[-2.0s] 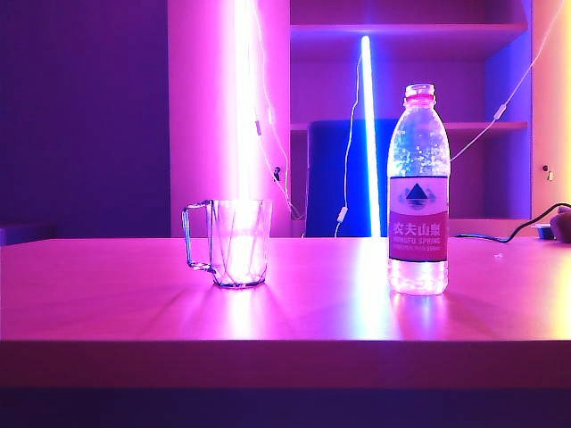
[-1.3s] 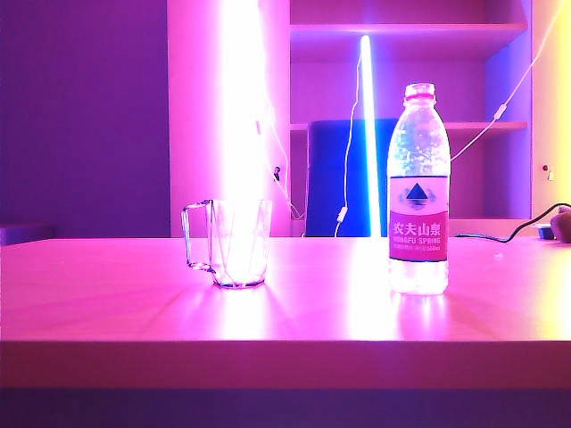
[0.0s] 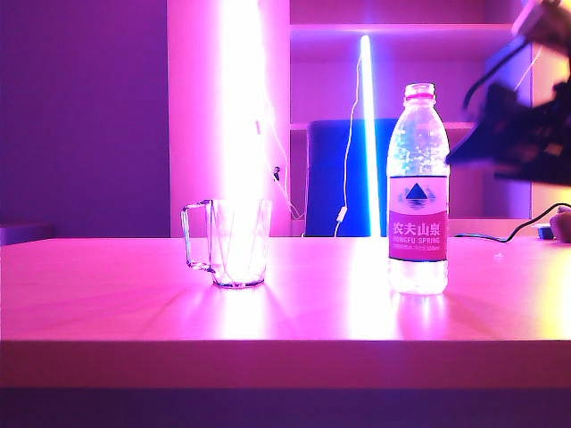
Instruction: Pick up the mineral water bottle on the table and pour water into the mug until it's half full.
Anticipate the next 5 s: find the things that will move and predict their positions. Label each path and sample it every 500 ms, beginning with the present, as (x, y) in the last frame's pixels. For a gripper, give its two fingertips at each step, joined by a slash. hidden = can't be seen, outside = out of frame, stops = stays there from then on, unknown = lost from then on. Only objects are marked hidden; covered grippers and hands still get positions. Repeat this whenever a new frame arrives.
clear plastic water bottle with red label: (418, 190) (418, 190) (418, 190) (406, 187) (360, 178) (357, 166) (356, 160) (337, 169) (353, 167) (356, 164) (351, 157)
robot's right gripper: (449, 154)/(496, 166) (406, 208)/(464, 217) (383, 217)/(438, 225) (385, 212)/(423, 216) (351, 210)/(380, 197) (367, 198)/(383, 170) (368, 186)/(375, 155) (354, 192)/(354, 159) (373, 188)/(369, 154) (374, 179)/(367, 145) (371, 172)/(364, 138)

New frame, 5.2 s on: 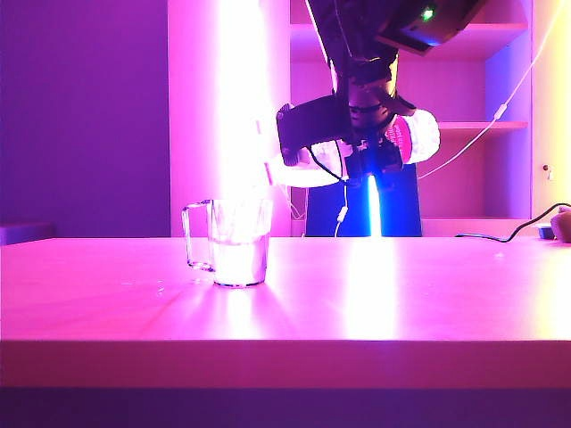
clear plastic water bottle with red label: (349, 154) (342, 157) (361, 158) (403, 167) (410, 186) (413, 189) stops
robot's right gripper: (371, 171)/(364, 137) (348, 197)/(362, 166) (335, 207)/(373, 199) (383, 193)/(429, 197) (373, 221)/(436, 224) (401, 191)/(469, 196) (459, 131)/(505, 139) (441, 54)/(441, 54) (405, 37)/(405, 38) (425, 33)/(426, 33) outside

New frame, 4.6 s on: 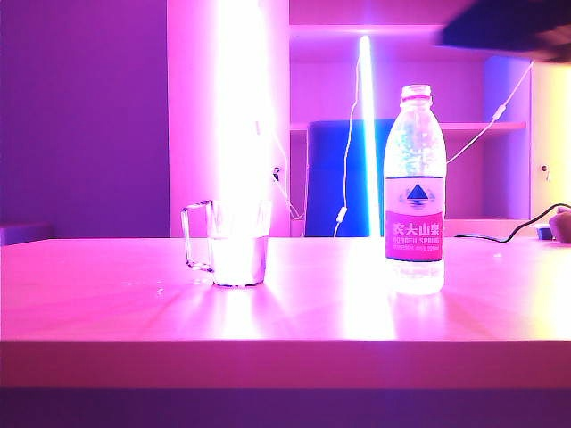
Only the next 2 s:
robot's right gripper: (447, 29)/(447, 29) outside outside outside outside

